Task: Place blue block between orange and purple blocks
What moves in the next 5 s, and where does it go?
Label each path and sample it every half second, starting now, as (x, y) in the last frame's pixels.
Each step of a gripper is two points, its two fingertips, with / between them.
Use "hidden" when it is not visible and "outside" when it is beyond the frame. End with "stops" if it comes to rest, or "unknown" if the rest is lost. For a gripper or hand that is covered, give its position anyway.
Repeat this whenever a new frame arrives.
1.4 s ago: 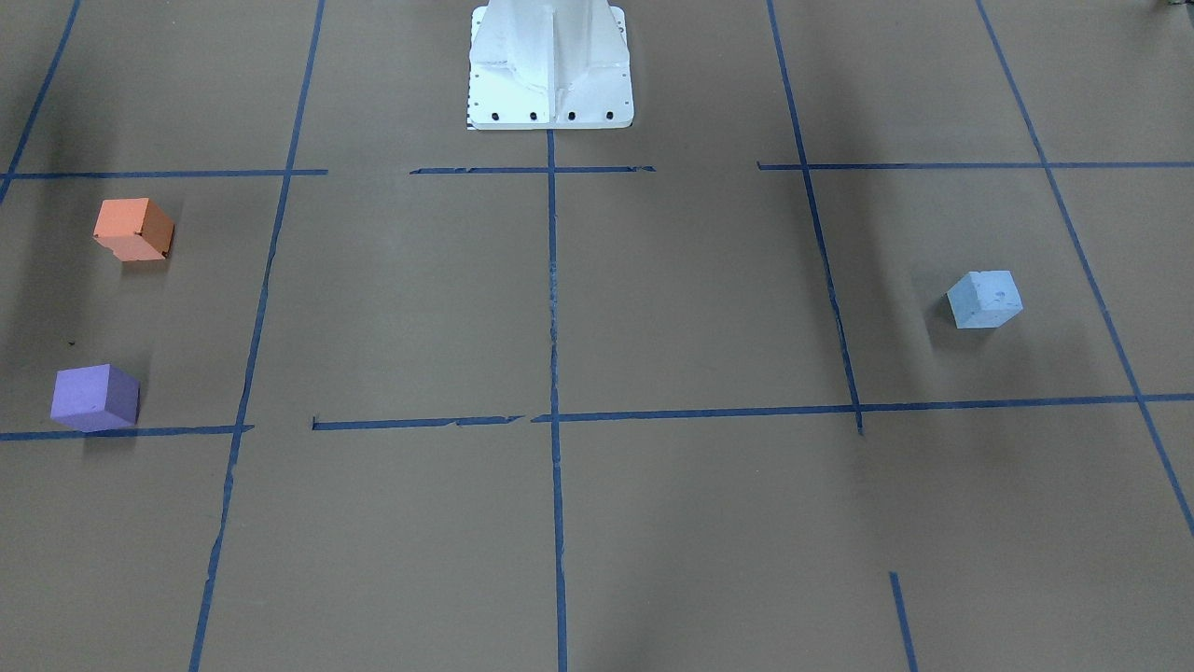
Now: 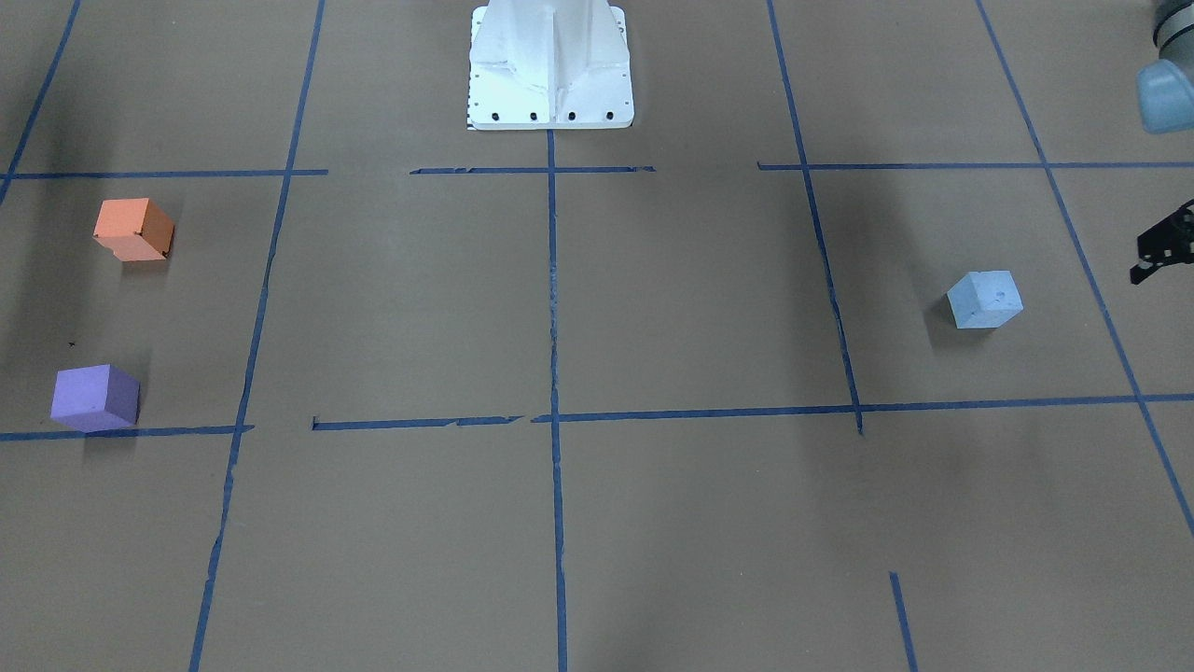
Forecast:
light blue block: (985, 299) (985, 299) (985, 299) (985, 299) (985, 299) (965, 310) (918, 336) (855, 353) (687, 317) (607, 304) (562, 301)
robot's left gripper: outside/(1139, 279) (1065, 302)/(1002, 295) (1028, 290)/(969, 286) (1002, 289)/(944, 288) (998, 294)/(943, 293) (1004, 302)/(960, 302) (984, 333)/(939, 330) (877, 352)/(829, 351) (701, 312)/(654, 314) (599, 300)/(553, 303) (586, 298)/(537, 300)

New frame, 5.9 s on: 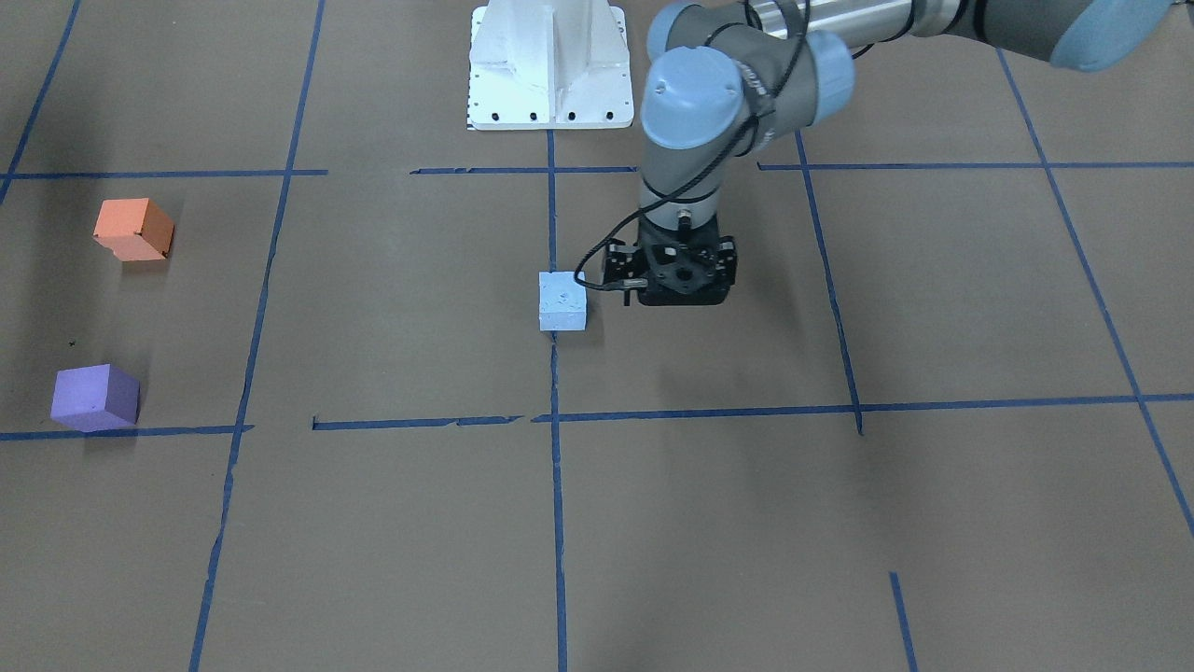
light blue block: (562, 301) (562, 301) (562, 301) (562, 301) (562, 301) (562, 301) (562, 301) (562, 301) (456, 305) (333, 310) (226, 307)
robot's left gripper: (696, 300)/(628, 301) (928, 320)/(853, 308) outside/(1121, 269) outside stops
robot's right gripper: outside outside (222, 279)/(140, 293) (431, 272)/(356, 277) (537, 279)/(466, 279) (588, 302)/(520, 300) (596, 305)/(532, 303) (590, 308)/(534, 306) (564, 327)/(521, 325) (400, 323)/(352, 326) (210, 304)/(161, 309)

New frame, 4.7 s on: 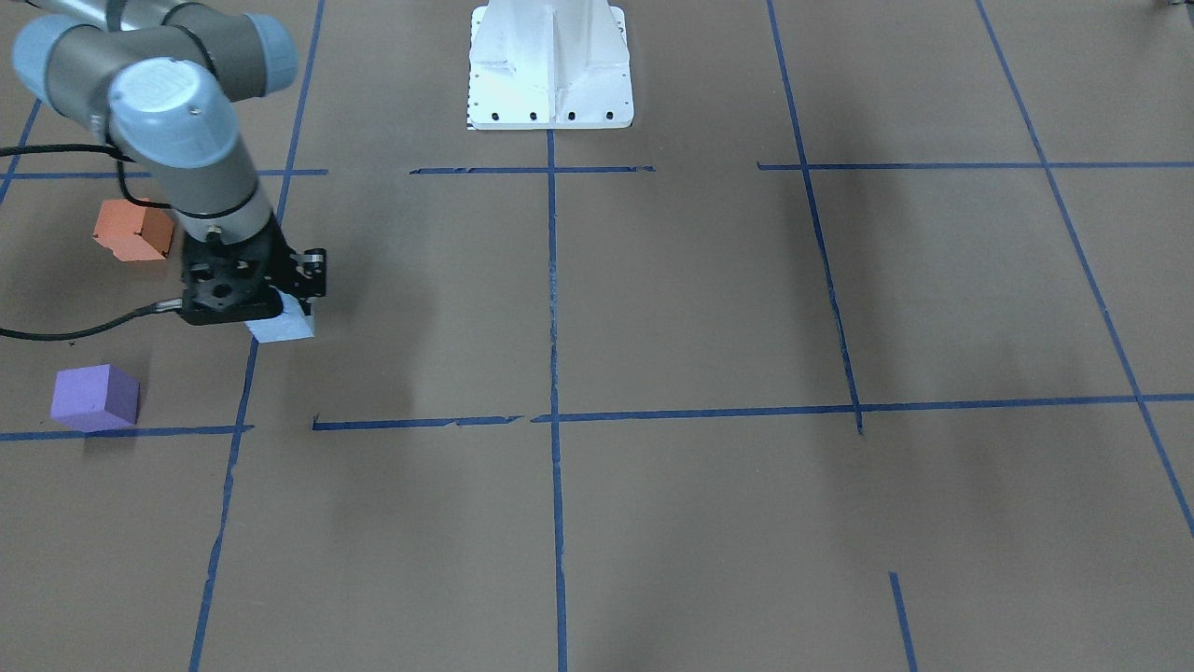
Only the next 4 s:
light blue block: (280, 312) (185, 304) (118, 300) (120, 306) stops
robot's right gripper: (311, 313)/(262, 317) (165, 293)/(117, 298) (143, 308)/(98, 311) (140, 315)/(96, 318) (143, 304)/(71, 310) (35, 288)/outside outside outside outside

